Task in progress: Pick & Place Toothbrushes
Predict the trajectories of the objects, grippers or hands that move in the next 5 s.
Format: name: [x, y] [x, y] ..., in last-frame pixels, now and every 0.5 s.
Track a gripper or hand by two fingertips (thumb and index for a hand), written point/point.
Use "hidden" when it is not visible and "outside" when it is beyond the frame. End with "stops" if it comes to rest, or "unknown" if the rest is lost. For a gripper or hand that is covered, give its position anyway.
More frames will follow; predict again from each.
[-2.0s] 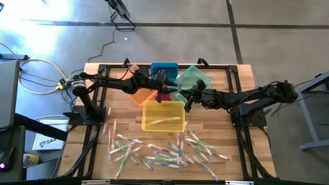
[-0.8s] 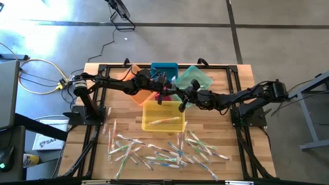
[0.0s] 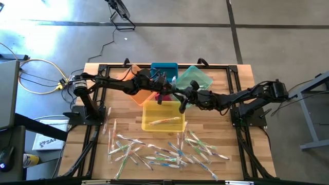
wrapped blue toothbrush: [174, 87] [172, 83] [168, 73] [161, 67] [159, 66] [158, 67] [158, 67] [159, 69] [160, 71] stops
human hand: outside outside outside [136, 183]/[135, 177] [134, 178]/[132, 170] [134, 177]/[134, 167] [135, 176]/[137, 164] [138, 177]/[141, 166] [141, 179]/[145, 169] [138, 180]/[142, 169] [135, 183]/[140, 172]
robot's left gripper: [178, 91]/[178, 92] [176, 85]/[176, 86] [167, 73]/[167, 74] [156, 65]/[156, 66] [152, 64]/[152, 65] [152, 63]/[152, 64] [152, 61]/[152, 62] [153, 60]/[153, 64] [160, 67]/[159, 70] [157, 64]/[157, 68] [157, 64]/[157, 68]
robot's right gripper: [173, 93]/[175, 90] [179, 94]/[184, 87] [186, 98]/[190, 93] [187, 99]/[189, 95] stops

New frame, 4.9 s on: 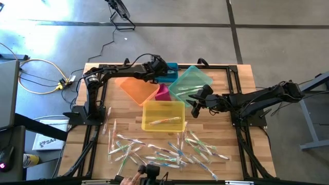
robot's left gripper: [157, 64]/[157, 68] [158, 65]/[158, 67] [166, 71]/[166, 71] [165, 77]/[165, 77] [149, 79]/[149, 79] [134, 82]/[134, 82] [132, 85]/[132, 85] stops
robot's right gripper: [186, 100]/[189, 96] [186, 100]/[189, 96] [187, 100]/[189, 96] [187, 100]/[189, 96] [187, 99]/[189, 96] [187, 99]/[189, 95] [187, 99]/[189, 95] [187, 99]/[189, 96] [186, 104]/[188, 99] [189, 112]/[190, 110] [196, 127]/[196, 127]

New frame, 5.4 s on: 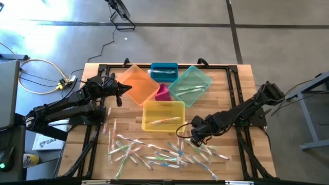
robot's right gripper: [198, 133]/[198, 133] [194, 136]/[198, 133] [192, 137]/[195, 134] [191, 136]/[194, 133] [192, 136]/[195, 134] [192, 136]/[195, 134] [192, 138]/[195, 135] [193, 137]/[194, 136] [193, 136]/[194, 136] [193, 137]/[194, 136] [190, 129]/[190, 129]

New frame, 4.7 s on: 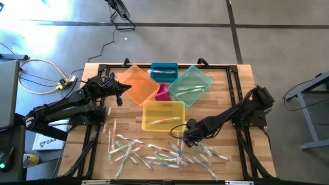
wrapped green toothbrush: [201, 143] [197, 133] [189, 111] [187, 94] [189, 84] [192, 86] [193, 91] stops
robot's right gripper: [192, 136]/[193, 136] [187, 124]/[187, 124] [175, 103]/[175, 102] [177, 81]/[177, 80] [186, 71]/[187, 71] [192, 76]/[192, 76] [193, 79]/[194, 79] [192, 79]/[196, 79] [190, 81]/[194, 81] [187, 82]/[191, 81] [180, 89]/[180, 89]

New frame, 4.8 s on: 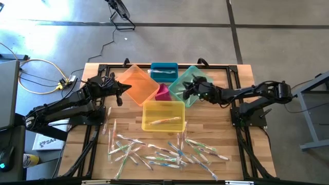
robot's right gripper: [183, 83]/[183, 83] [179, 94]/[179, 94] [179, 97]/[179, 97] [187, 112]/[187, 112] [193, 131]/[193, 131] [198, 138]/[198, 138] [214, 144]/[214, 144] [224, 158]/[224, 158] [222, 161]/[225, 158] [219, 159]/[224, 154] [219, 159]/[223, 154]

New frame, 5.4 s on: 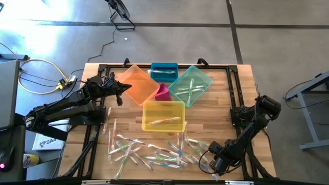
wrapped purple toothbrush: [214, 152] [214, 149] [214, 145] [205, 135] [196, 123] [188, 105] [183, 91] [180, 78] [177, 70] [171, 75] [167, 84]
wrapped green toothbrush: [202, 143] [202, 140] [203, 136] stops
robot's left gripper: [131, 86]/[131, 86] [131, 86]/[131, 86] [131, 86]/[131, 86] [131, 86]/[131, 86] [131, 86]/[131, 86] [131, 84]/[131, 84] [130, 82]/[130, 82] [129, 82]/[129, 82] [130, 80]/[130, 80] [137, 81]/[137, 81] [143, 82]/[142, 86]
robot's right gripper: [219, 158]/[221, 156] [220, 158]/[221, 157] [221, 153]/[222, 152] [212, 144]/[213, 144] [200, 132]/[201, 132] [194, 112]/[194, 112] [184, 89]/[184, 89] [182, 80]/[182, 79] [179, 73]/[179, 73] [173, 81]/[173, 80] [165, 89]/[165, 88]

